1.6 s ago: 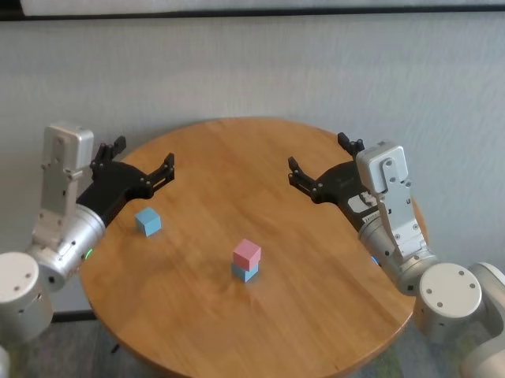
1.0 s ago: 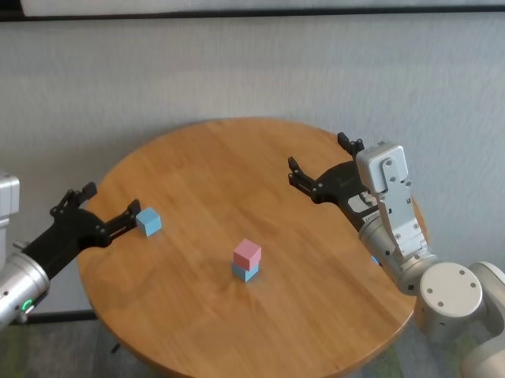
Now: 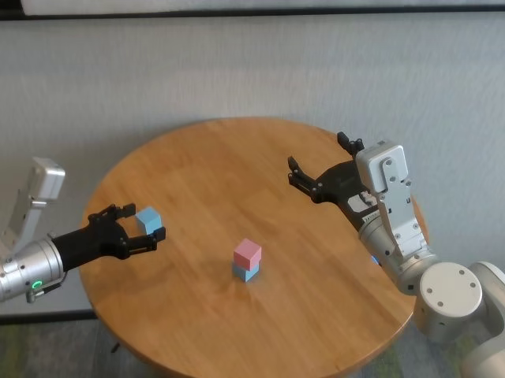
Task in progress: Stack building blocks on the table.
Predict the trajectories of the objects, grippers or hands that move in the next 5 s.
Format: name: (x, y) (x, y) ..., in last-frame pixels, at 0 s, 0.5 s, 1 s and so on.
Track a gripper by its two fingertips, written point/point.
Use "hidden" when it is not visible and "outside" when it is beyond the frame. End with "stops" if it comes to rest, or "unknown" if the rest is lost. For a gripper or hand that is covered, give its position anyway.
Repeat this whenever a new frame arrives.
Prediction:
robot's left gripper: (132, 209)/(160, 231) (128, 208)/(155, 231) (126, 204)/(153, 226) (127, 202)/(153, 223) (129, 206)/(154, 229) (131, 207)/(155, 231) (132, 207)/(155, 231) (132, 207)/(155, 231) (132, 207)/(155, 230) (135, 209)/(154, 228) (138, 212)/(150, 224)

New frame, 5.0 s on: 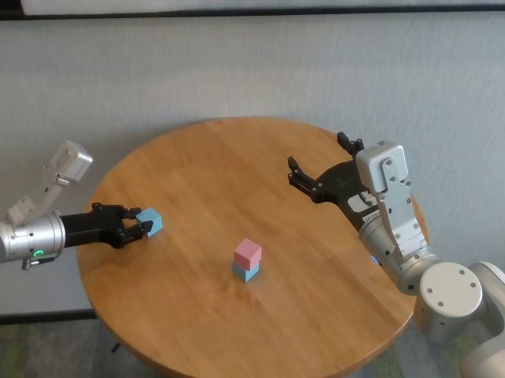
blue cube: (149, 222) (148, 219) (146, 217) (161, 214) (177, 211) (193, 212) (209, 221) (227, 226) (241, 236) stops
robot's left gripper: (138, 212)/(150, 224) (138, 213)/(148, 223) (136, 207)/(146, 217) (137, 191)/(146, 202) (156, 189)/(162, 204) (192, 201)/(194, 218) (209, 210)/(210, 227) (224, 211)/(226, 227) (237, 221)/(240, 236) (242, 225)/(244, 241) (241, 225)/(244, 240)

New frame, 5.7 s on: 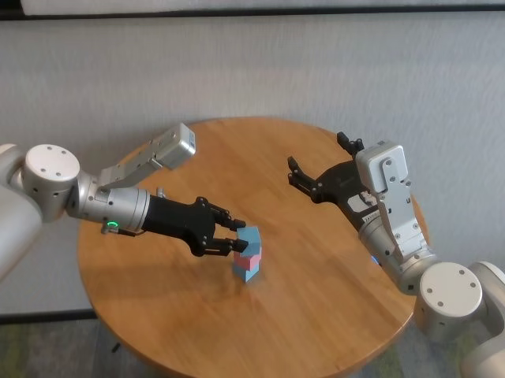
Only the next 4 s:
robot's left gripper: (245, 226)/(247, 241) (243, 222)/(246, 236) (243, 219)/(246, 233) (245, 224)/(247, 238) (245, 226)/(248, 241) (245, 225)/(248, 241) (246, 219)/(251, 243) (246, 186)/(256, 220) (218, 129)/(243, 160)

